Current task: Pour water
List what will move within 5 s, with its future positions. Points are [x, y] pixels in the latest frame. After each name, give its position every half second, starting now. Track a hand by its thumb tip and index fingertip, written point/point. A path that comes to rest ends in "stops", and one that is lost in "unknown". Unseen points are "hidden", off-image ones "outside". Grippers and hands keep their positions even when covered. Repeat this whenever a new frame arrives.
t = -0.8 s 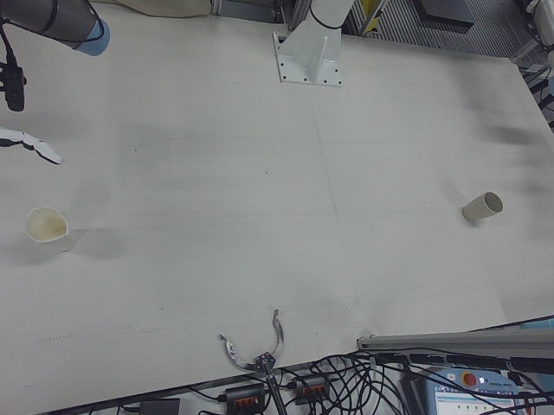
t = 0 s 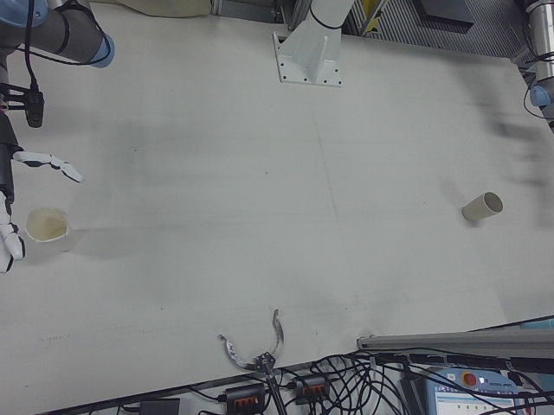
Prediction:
beige paper cup: [482, 207] [482, 207] [482, 207] [482, 207] [482, 207] [482, 207] [482, 207] [482, 207] [486, 207] [490, 206] [494, 205]
left robot hand: [83, 181]/[20, 259] outside outside outside outside outside outside outside outside outside [48, 195]/[0, 258]
right robot hand: outside outside [521, 169]/[552, 228] [504, 171]/[536, 230] [486, 176]/[520, 233] [478, 182]/[509, 230] [474, 187]/[500, 223] [470, 191]/[490, 217] [472, 197]/[492, 214] [475, 197]/[494, 212] [478, 197]/[495, 211]

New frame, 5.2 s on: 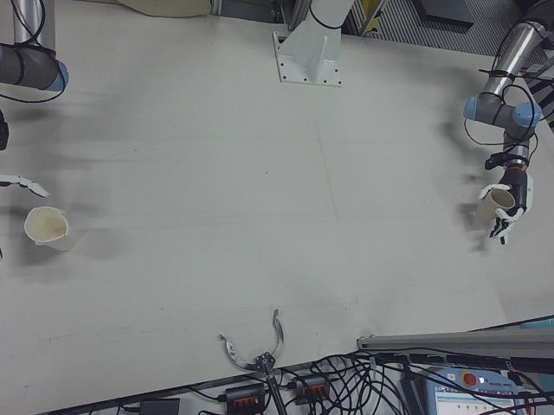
wide white paper cup: [50, 229] [62, 225] [73, 221] [85, 217] [175, 191] [266, 165] [357, 138] [368, 140] [354, 135] [325, 124] hidden
beige paper cup: [495, 205] [496, 204] [497, 203] [499, 201] hidden hidden hidden hidden [364, 178] [403, 184] [440, 192]
left robot hand: [48, 195]/[0, 258] [63, 199]/[35, 253] [79, 202]/[70, 248] [94, 206]/[106, 243] [183, 179]/[197, 217] [272, 153]/[289, 191] [362, 126]/[380, 165] [375, 130]/[392, 166] [361, 127]/[381, 166] [280, 131]/[302, 172] [172, 153]/[184, 187]
right robot hand: [480, 197]/[496, 210] [480, 196]/[497, 209] [481, 195]/[498, 208] [481, 195]/[499, 207] [437, 187]/[448, 206] [392, 179]/[396, 205] [348, 171]/[345, 203] [345, 166]/[347, 185] [356, 165]/[363, 179] [391, 172]/[402, 190] [428, 182]/[440, 198]

